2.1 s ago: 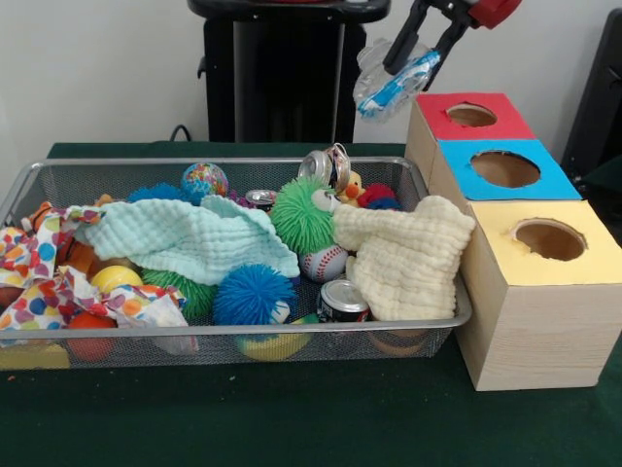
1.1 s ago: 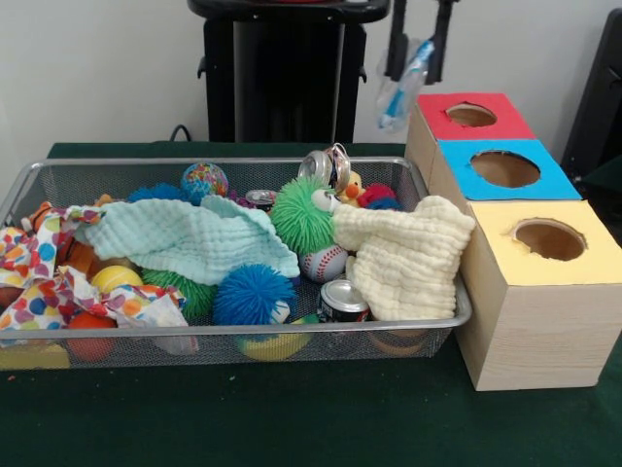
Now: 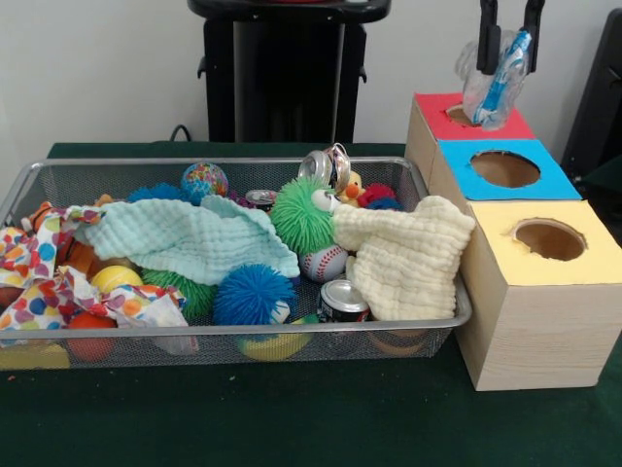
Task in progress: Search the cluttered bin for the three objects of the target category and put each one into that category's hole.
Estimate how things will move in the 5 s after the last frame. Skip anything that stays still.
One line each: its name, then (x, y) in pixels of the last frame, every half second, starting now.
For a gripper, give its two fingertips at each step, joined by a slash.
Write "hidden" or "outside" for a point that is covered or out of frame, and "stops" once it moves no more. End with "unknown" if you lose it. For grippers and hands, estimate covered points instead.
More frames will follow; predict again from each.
crushed clear plastic bottle with blue label: (495, 79) (500, 83) (499, 95) (508, 118) (525, 135) (526, 142) (514, 142) (493, 145) (498, 145) (516, 133) (521, 129)
gripper: (509, 71)/(497, 70) (514, 76)/(502, 75) (512, 82)/(500, 81) (521, 111)/(509, 110) (546, 129)/(535, 128) (546, 134)/(535, 134) (531, 133)/(520, 133) (507, 139)/(496, 138) (512, 137)/(502, 136) (532, 123)/(522, 122) (531, 122)/(521, 121)

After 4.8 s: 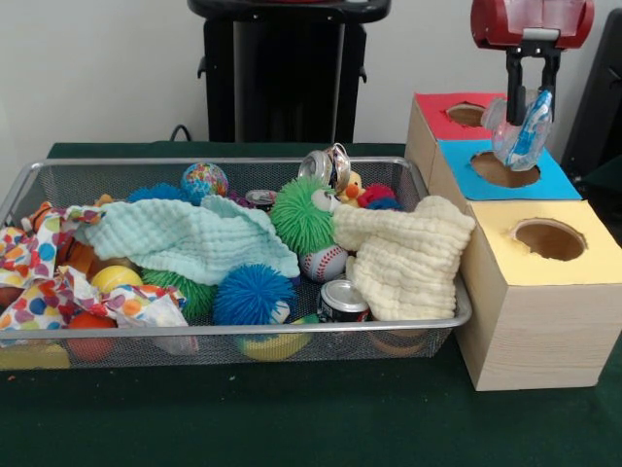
crushed clear plastic bottle with blue label: (520, 129) (524, 129) (524, 129) (515, 130) (507, 125) (511, 116) (541, 111) (601, 124) hidden hidden hidden
gripper: (533, 121)/(523, 121) (537, 121)/(527, 120) (538, 120)/(528, 120) (530, 122)/(519, 121) (520, 117)/(510, 117) (525, 108)/(515, 107) (555, 102)/(545, 101) (613, 112)/(604, 111) outside outside outside

